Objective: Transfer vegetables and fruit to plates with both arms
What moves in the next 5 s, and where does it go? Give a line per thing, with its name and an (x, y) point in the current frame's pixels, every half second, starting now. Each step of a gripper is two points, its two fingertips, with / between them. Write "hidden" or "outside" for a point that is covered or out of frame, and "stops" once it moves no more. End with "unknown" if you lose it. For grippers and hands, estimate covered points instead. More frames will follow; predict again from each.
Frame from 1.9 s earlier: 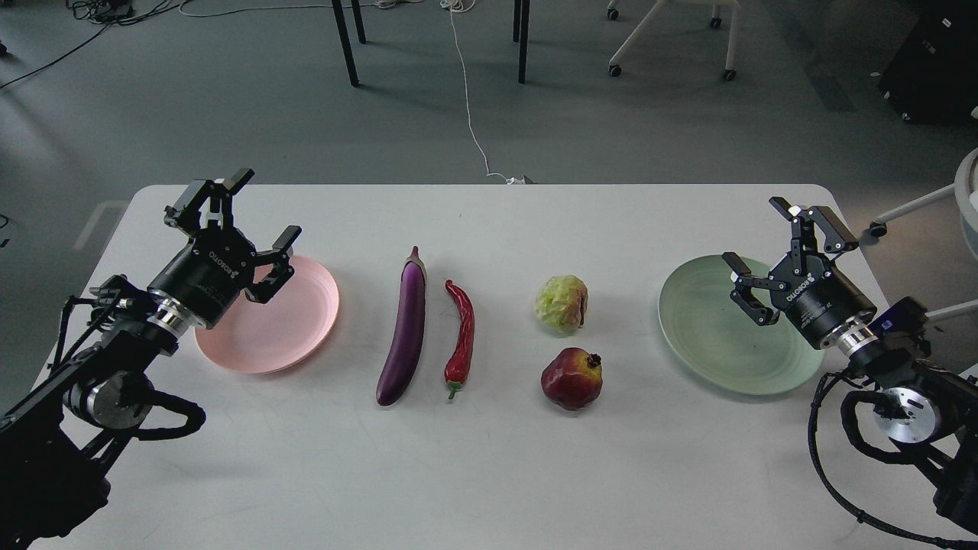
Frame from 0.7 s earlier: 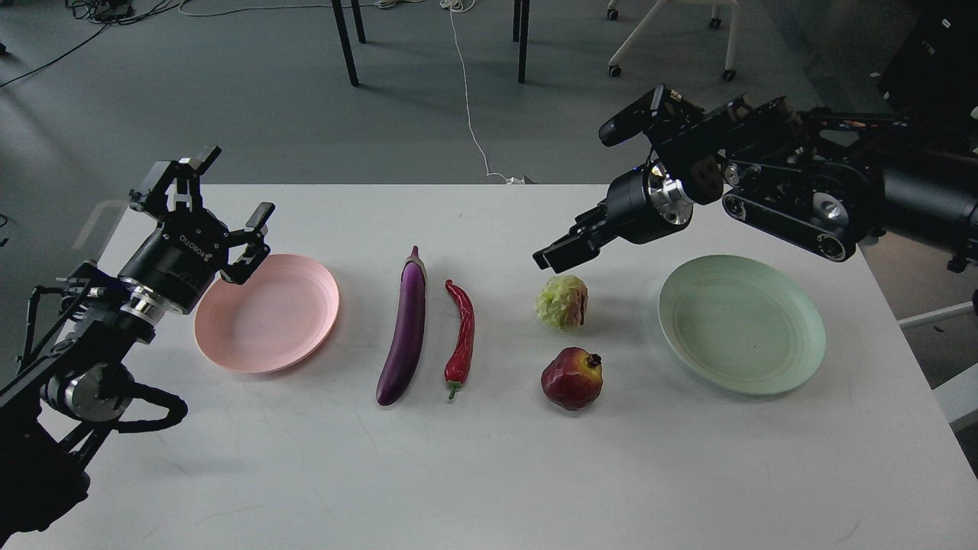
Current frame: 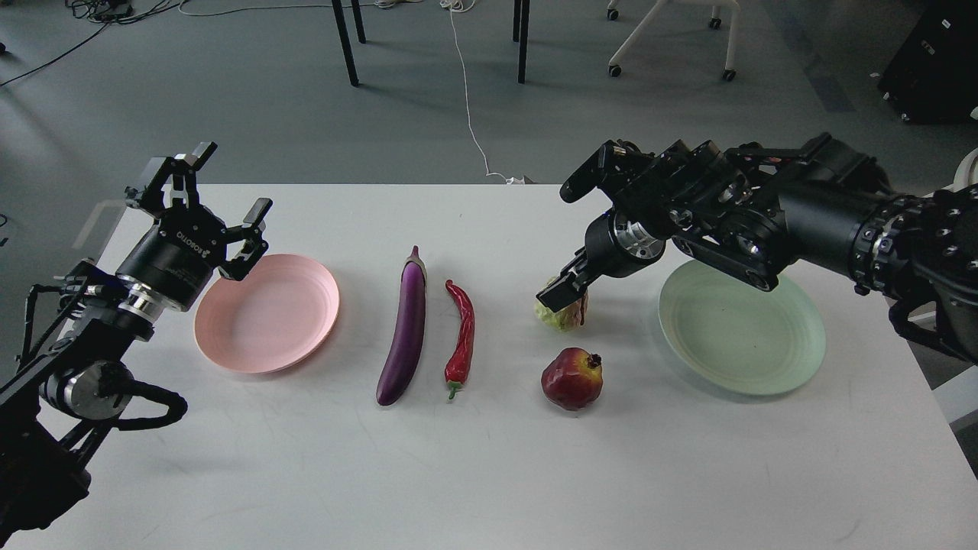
bumpy light green fruit: (561, 302) (561, 302) (561, 302) (581, 276) (698, 233) (735, 269) (743, 282) (743, 286) (743, 286) (743, 286) hidden
robot's left gripper: (216, 148)/(270, 200) (213, 145)/(266, 197) (207, 140)/(262, 192) (207, 140)/(262, 192) (204, 136)/(259, 188) (202, 126)/(259, 180) (198, 123)/(256, 177) (197, 122)/(255, 176) (188, 120)/(247, 174) stops
robot's right gripper: (542, 301)/(578, 263) (538, 313)/(575, 276) (536, 321)/(569, 287) (545, 306)/(558, 291) (700, 240)/(715, 224) (744, 280)/(771, 255) (722, 298)/(761, 260) (618, 313)/(648, 269) (580, 383)/(605, 336) (551, 395)/(576, 350) (547, 390)/(558, 369)

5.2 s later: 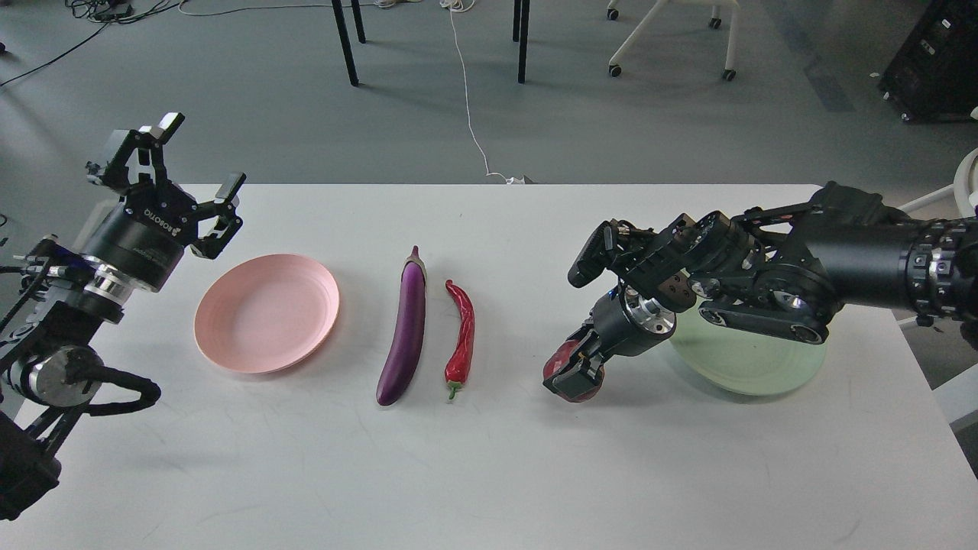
red pomegranate: (573, 371) (707, 262) (758, 323) (734, 351) (708, 342) stops
long purple eggplant: (405, 330) (405, 330) (405, 330) (405, 330) (405, 330) (405, 330) (405, 330) (405, 330) (405, 330) (400, 326) (382, 315)
robot's left gripper: (183, 119)/(242, 174) (183, 118)/(242, 173) (185, 116)/(244, 172) (181, 113)/(241, 169) (233, 129)/(276, 185) (419, 221)/(388, 228) (440, 284)/(395, 266) (424, 291)/(379, 279) (430, 309)/(385, 295) (423, 314)/(391, 305) (416, 313)/(406, 310)
robot's right gripper: (552, 379)/(563, 359) (677, 272)/(691, 251) (731, 336)/(762, 293) (688, 272)/(728, 245) (746, 107)/(717, 174) (810, 150)/(755, 205) (825, 155)/(771, 211) (835, 163)/(782, 219) stops

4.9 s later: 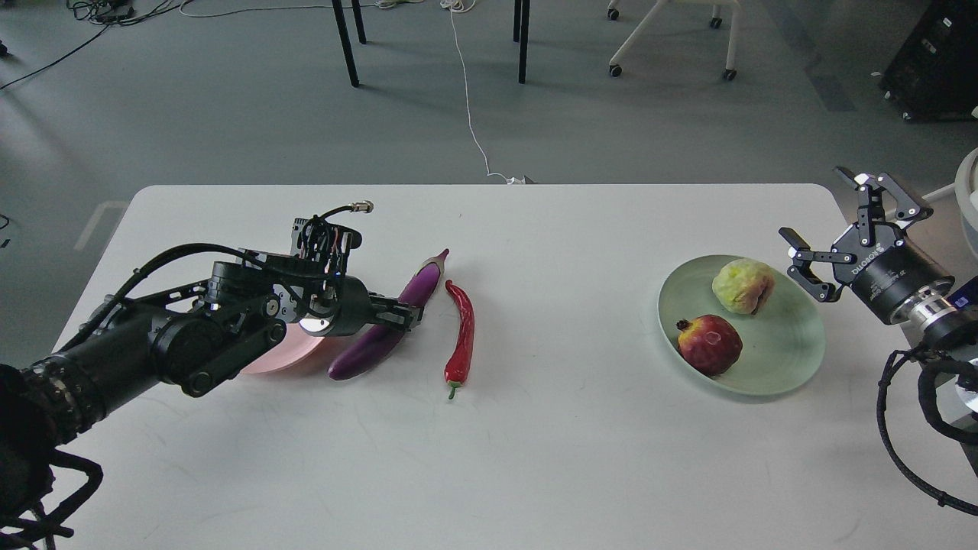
long purple eggplant: (393, 321) (327, 288) (260, 300) (258, 317) (252, 319) stops
red chili pepper: (462, 338) (462, 338) (462, 338) (462, 338) (462, 338) (462, 338) (462, 338) (462, 338) (462, 338) (451, 319) (379, 300)
robot's left gripper: (414, 315)/(405, 312) (406, 252)/(395, 252) (272, 297)/(256, 299) (276, 291)/(226, 296) (365, 215)/(316, 211) (471, 288)/(421, 278) (506, 327)/(456, 309) (496, 335)/(448, 315) (476, 340)/(457, 333) (465, 330)/(461, 328) (322, 298)/(315, 297)
robot's right gripper: (838, 170)/(785, 225) (839, 169)/(786, 225) (832, 172)/(782, 228) (835, 174)/(785, 230) (837, 178)/(787, 234) (851, 177)/(800, 233) (858, 181)/(807, 238) stops

